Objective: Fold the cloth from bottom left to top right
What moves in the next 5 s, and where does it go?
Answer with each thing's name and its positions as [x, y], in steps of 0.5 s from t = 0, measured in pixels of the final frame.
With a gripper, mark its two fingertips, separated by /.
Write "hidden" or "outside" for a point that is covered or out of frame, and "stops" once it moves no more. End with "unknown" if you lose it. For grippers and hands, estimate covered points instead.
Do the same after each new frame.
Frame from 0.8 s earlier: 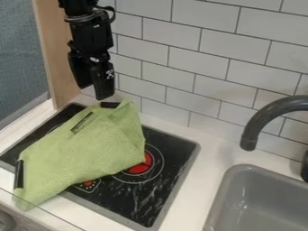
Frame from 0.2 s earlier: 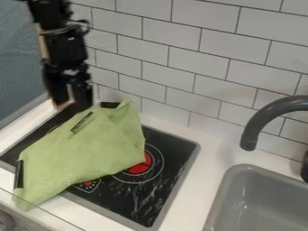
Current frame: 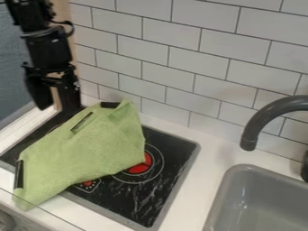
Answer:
green cloth: [83, 150] [83, 150] [83, 150] [83, 150] [83, 150] [81, 149] [77, 148] [77, 147] [80, 142] [93, 137] [103, 135]
black robot gripper: [45, 108]/[72, 114] [7, 139]/[31, 144] [0, 158]/[25, 163] [2, 160]/[36, 164] [5, 163]/[42, 166] [11, 167]/[38, 170] [18, 165]/[29, 166] [22, 157]/[31, 158] [30, 140]/[37, 139] [68, 122]/[75, 121] [103, 119]/[109, 118]

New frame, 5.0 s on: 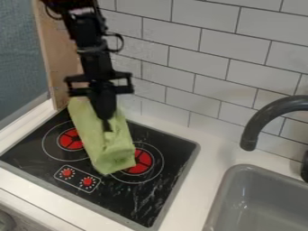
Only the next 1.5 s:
green cloth: [103, 135] [108, 138] [109, 138] [106, 137]
black robot gripper: [103, 119]/[109, 118] [117, 132]/[124, 131] [118, 135]/[129, 135] [113, 130]/[143, 125]

